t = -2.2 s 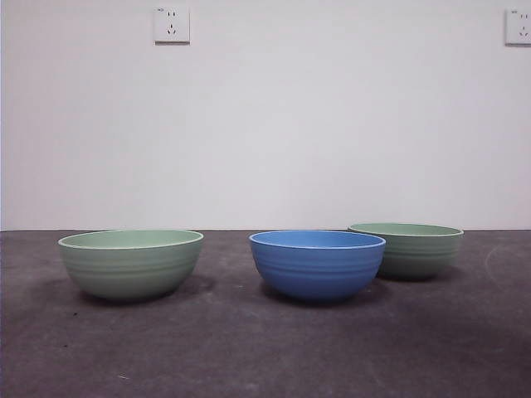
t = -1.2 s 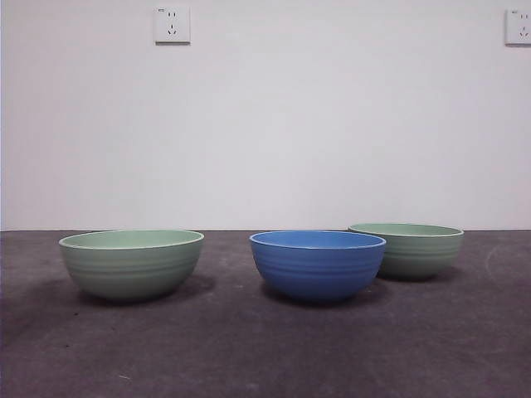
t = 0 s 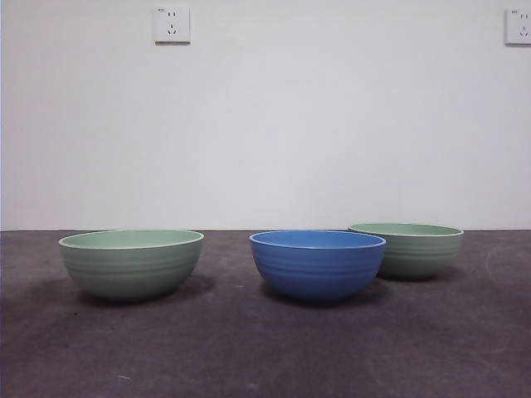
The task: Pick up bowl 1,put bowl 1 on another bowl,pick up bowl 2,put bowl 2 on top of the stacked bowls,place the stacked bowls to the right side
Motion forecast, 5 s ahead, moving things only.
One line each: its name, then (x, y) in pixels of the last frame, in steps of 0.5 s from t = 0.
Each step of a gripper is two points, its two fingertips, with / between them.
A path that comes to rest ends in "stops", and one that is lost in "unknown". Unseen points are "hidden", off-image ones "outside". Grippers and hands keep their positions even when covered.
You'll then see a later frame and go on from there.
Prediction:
green bowl: (406, 251) (406, 251) (406, 251) (406, 251) (406, 250) (398, 219) (359, 182) (317, 219) (316, 246) stops
left gripper: outside outside outside outside outside outside outside outside outside (40, 210)/(108, 186) (57, 247)/(111, 239)
right gripper: outside (467, 84)/(529, 109) (443, 133)/(516, 157) (428, 205)/(495, 222) (439, 235)/(473, 243) (444, 210)/(450, 211) (406, 172)/(411, 172) (361, 202)/(376, 203) (360, 188)/(395, 195) (398, 17)/(436, 36) outside

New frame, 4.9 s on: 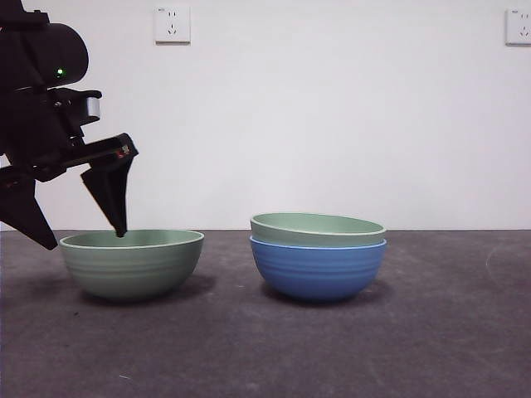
green bowl: (317, 246) (317, 246) (317, 246) (316, 246) (312, 245) (317, 246) (317, 246) (317, 246) (317, 246) (344, 233) (406, 218)
green bowl: (131, 265) (137, 247) (194, 191) (305, 148) (310, 224) (318, 231) (318, 231) (318, 231) (318, 231) (345, 218) (407, 204)
blue bowl: (317, 265) (317, 265) (317, 265) (316, 265) (313, 264) (317, 265) (317, 265) (317, 265) (317, 265) (344, 251) (406, 236)
left gripper: (53, 247)/(121, 236) (73, 232)/(91, 231) (136, 182)/(145, 181) (248, 140)/(256, 139) (249, 209)/(262, 207) (241, 207)/(280, 200) outside outside outside outside outside
right gripper: outside outside outside outside outside outside (365, 183)/(429, 204) (349, 225)/(412, 250) (357, 241)/(388, 256) (387, 228)/(407, 239) (446, 215)/(464, 224)

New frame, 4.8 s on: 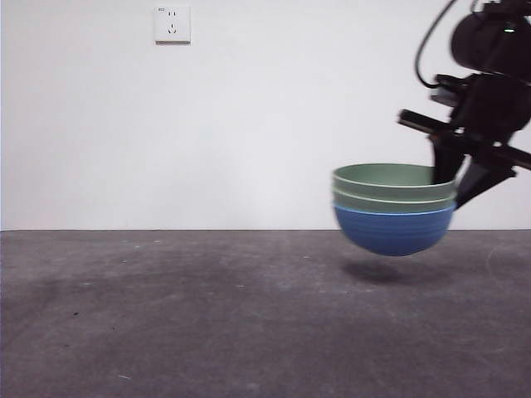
green bowl: (394, 208) (426, 235) stops
green bowl: (394, 193) (427, 222) stops
blue bowl: (394, 226) (426, 253) stops
right gripper: (434, 204)/(452, 212) (466, 235)/(485, 243) (458, 229)/(496, 250) (491, 120)/(522, 144) outside outside outside outside outside outside outside

